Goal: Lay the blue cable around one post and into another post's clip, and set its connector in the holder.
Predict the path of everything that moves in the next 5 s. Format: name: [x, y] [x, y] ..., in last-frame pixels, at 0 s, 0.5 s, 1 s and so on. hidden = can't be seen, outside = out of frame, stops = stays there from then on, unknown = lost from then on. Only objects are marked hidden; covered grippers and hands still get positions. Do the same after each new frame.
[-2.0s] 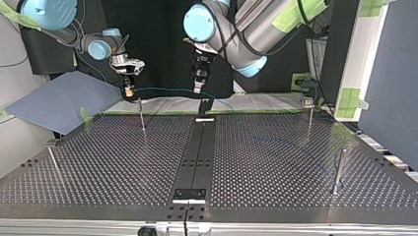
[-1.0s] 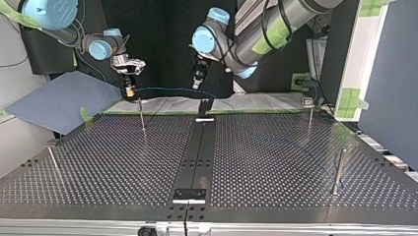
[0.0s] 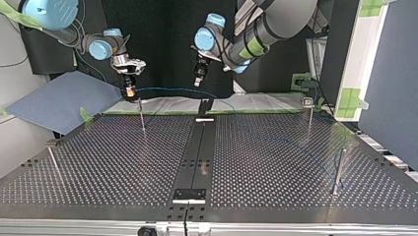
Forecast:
robot's left gripper: [197, 82] [194, 85] [202, 83] [199, 86] [198, 85] [199, 90] [198, 91] [198, 91] [198, 92] stops

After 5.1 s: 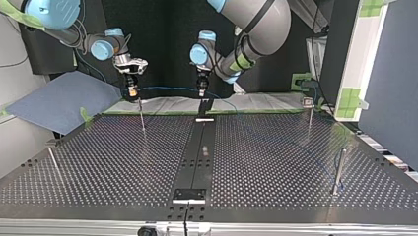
blue cable: [257, 137] [257, 137] [257, 137] [255, 136] [251, 135] [247, 135] [244, 135] [241, 136] stops
robot's left gripper: [201, 94] [201, 95] [200, 94] [196, 93] [187, 90] [182, 91] [177, 94] [173, 97] [172, 97] stops
robot's right gripper: [134, 92] [135, 91] [135, 91] [133, 91] [127, 91] [121, 92] [115, 95] [111, 98] [106, 99] stops

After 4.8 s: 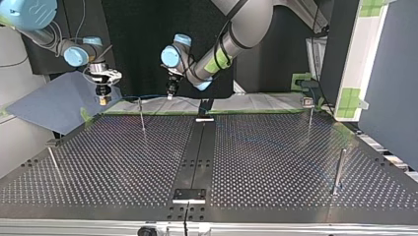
robot's left gripper: [169, 98] [170, 100] [171, 101] [170, 103] [171, 105] [171, 106] [170, 102] [163, 92] [156, 90] stops

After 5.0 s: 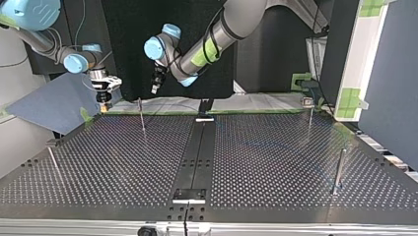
robot's left gripper: [155, 89] [155, 89] [155, 89] [155, 89] [156, 91] [153, 91] [151, 91] [154, 90] [172, 102] [195, 111] [217, 107]

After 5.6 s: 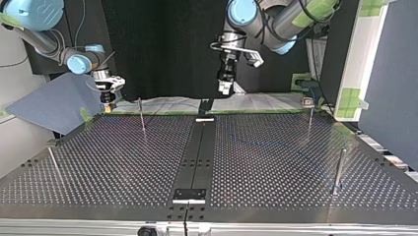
blue cable: [238, 142] [238, 142] [237, 142] [237, 142] [236, 142] [235, 142] [233, 143] [229, 141] [225, 136] stops
robot's left gripper: [223, 92] [228, 78] [235, 64] [237, 54] [234, 58] stops
robot's right gripper: [111, 108] [111, 108] [108, 107] [102, 110] [99, 112] [97, 116] [95, 118] [81, 123] [65, 129] [61, 127] [65, 128]

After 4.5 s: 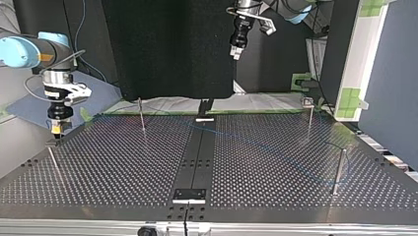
robot's right gripper: [61, 127] [65, 128] [56, 132] [58, 134] [54, 135] [50, 136] [52, 136] stops

